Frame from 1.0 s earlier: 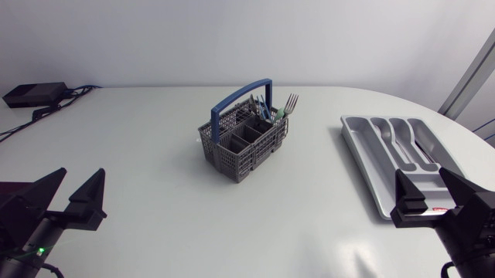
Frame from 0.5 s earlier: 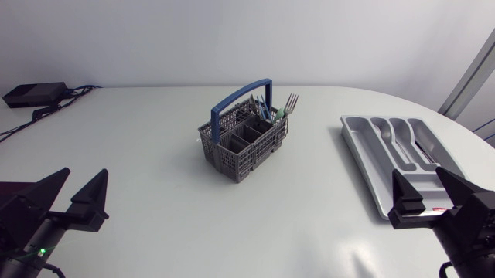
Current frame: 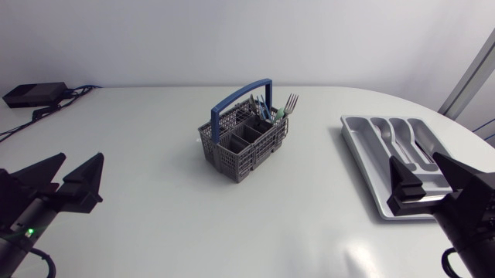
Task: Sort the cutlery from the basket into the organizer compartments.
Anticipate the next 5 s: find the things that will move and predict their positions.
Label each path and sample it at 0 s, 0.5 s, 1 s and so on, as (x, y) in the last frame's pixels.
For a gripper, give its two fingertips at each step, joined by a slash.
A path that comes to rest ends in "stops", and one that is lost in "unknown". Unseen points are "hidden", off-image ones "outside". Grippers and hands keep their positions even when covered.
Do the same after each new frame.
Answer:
gray cutlery basket with blue handle: (244, 137) (244, 137) (244, 137) (243, 138) (242, 138) (224, 153) (216, 162) (216, 162) (216, 162) (217, 161) (225, 161)
robot's left gripper: (70, 159)/(110, 160) (119, 138)/(156, 141) (180, 127)/(207, 144) (208, 122)/(224, 132) (218, 133)/(221, 136) (185, 156)/(188, 158) (166, 160)/(183, 177) (143, 172)/(151, 180) (162, 189)/(163, 189) (174, 178)/(174, 178) (184, 158)/(184, 158)
robot's right gripper: (387, 158)/(433, 155) (364, 145)/(405, 142) (348, 148)/(385, 142) (331, 160)/(363, 147) (328, 163)/(359, 148) (324, 164)/(355, 148) (310, 164)/(339, 148) (289, 146)/(300, 142) (270, 136)/(273, 137) (257, 140)/(260, 141) (268, 162)/(271, 162)

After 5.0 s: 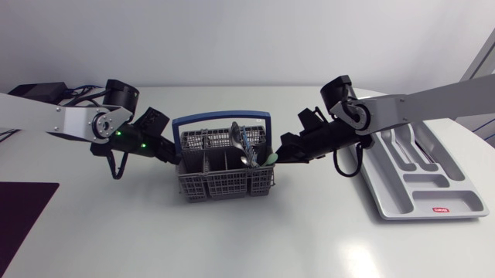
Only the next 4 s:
gray cutlery basket with blue handle: (225, 161) (230, 159) (231, 157) stops
robot's left gripper: (184, 158)/(184, 158) (190, 148)/(190, 148) (187, 156)/(188, 156) (190, 158)/(190, 158) (167, 150)/(168, 151) (191, 155)/(195, 161) (211, 163)/(215, 170) (212, 160)/(217, 169) (214, 156)/(219, 166)
robot's right gripper: (268, 162)/(271, 162) (276, 166)/(279, 166) (275, 159)/(278, 159) (279, 154)/(281, 154) (305, 139)/(312, 138) (304, 154)/(321, 148) (274, 157)/(292, 147) (250, 155)/(267, 146) (255, 157)/(262, 153)

